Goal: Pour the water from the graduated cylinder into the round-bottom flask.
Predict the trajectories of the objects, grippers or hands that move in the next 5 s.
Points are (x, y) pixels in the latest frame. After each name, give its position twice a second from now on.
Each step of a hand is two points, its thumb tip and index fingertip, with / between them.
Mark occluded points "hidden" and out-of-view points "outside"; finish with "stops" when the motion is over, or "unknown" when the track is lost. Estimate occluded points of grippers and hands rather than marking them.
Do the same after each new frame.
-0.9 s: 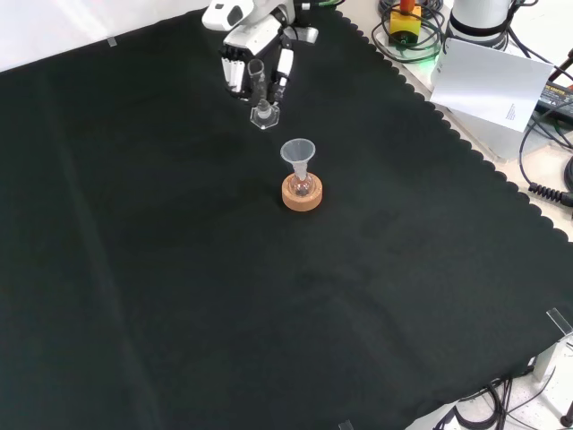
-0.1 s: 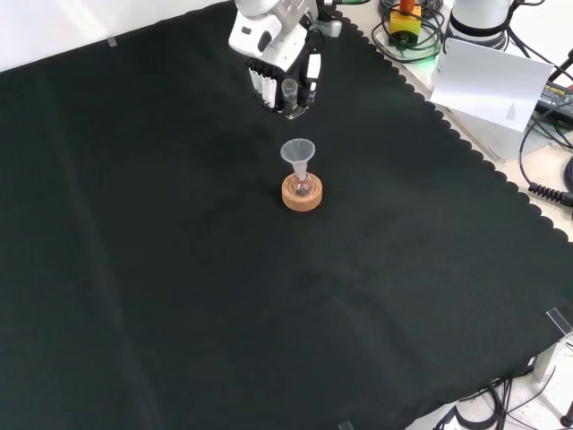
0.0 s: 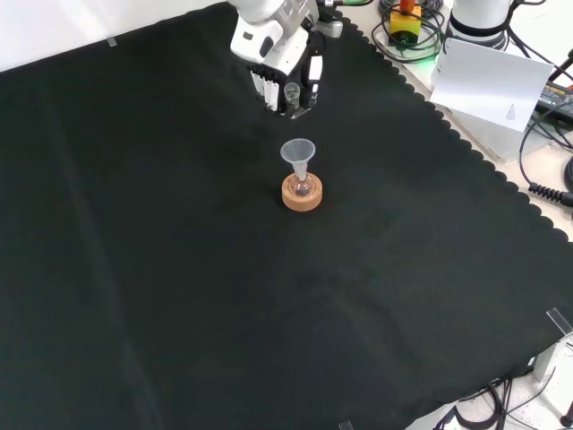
clear graduated cylinder: (293, 99) (299, 102) (299, 105) (301, 106) (303, 108) (306, 110) (303, 109) (304, 110) (306, 109) stops
white five-fingered robot hand: (308, 104)/(282, 110) (314, 108)/(288, 119) (313, 110)/(287, 124) (315, 111)/(289, 126) (317, 111)/(290, 128) (320, 112)/(292, 130) (318, 111)/(290, 129) (321, 112)/(292, 130) (322, 110)/(294, 129) stops

